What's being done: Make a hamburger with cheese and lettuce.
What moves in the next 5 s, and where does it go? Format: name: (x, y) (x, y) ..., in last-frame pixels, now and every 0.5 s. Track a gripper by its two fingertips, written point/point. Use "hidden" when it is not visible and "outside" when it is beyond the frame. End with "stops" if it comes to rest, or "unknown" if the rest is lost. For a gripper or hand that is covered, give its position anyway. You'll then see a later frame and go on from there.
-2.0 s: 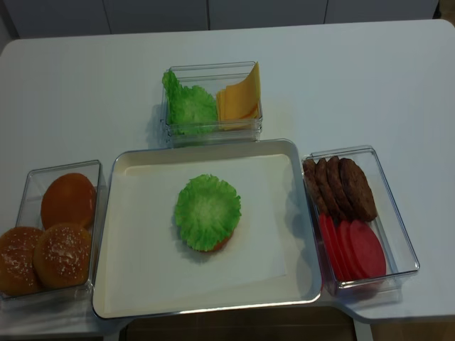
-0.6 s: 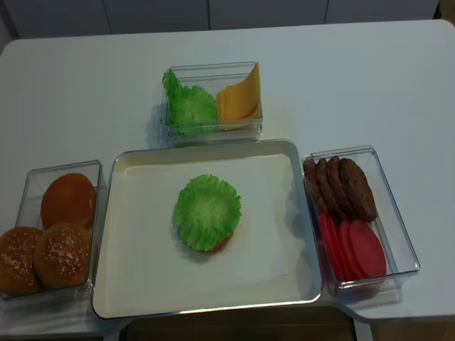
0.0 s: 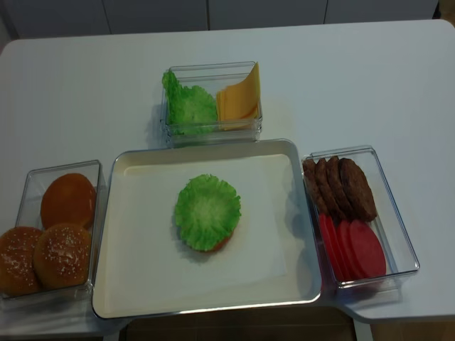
red tomato slice: (331, 247) (331, 247) (331, 247) (331, 247) (331, 247) (332, 247) (332, 246) (329, 230) (326, 214) (318, 190) (282, 163)
black robot gripper: outside outside (392, 200)/(424, 195) (356, 226)/(385, 219) (332, 242)/(355, 236) (329, 244)/(346, 239) (326, 244)/(337, 240) (324, 225)/(335, 222) (323, 206)/(332, 204) (315, 182)/(323, 181) (278, 160)/(287, 158)

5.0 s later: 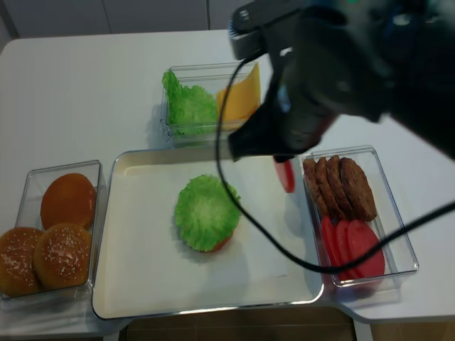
red tomato slice: (282, 163) (231, 165) (229, 177) (227, 190) (224, 198) (219, 202) (212, 212) stops
black robot gripper: (278, 160)/(287, 158) (224, 164)/(233, 159) (220, 176)/(230, 171) (217, 189)/(228, 183) (206, 203)/(228, 187) (192, 211)/(227, 185) (184, 216)/(225, 188) (236, 162)/(265, 147) (326, 129)/(354, 124) (385, 121)/(416, 119) outside

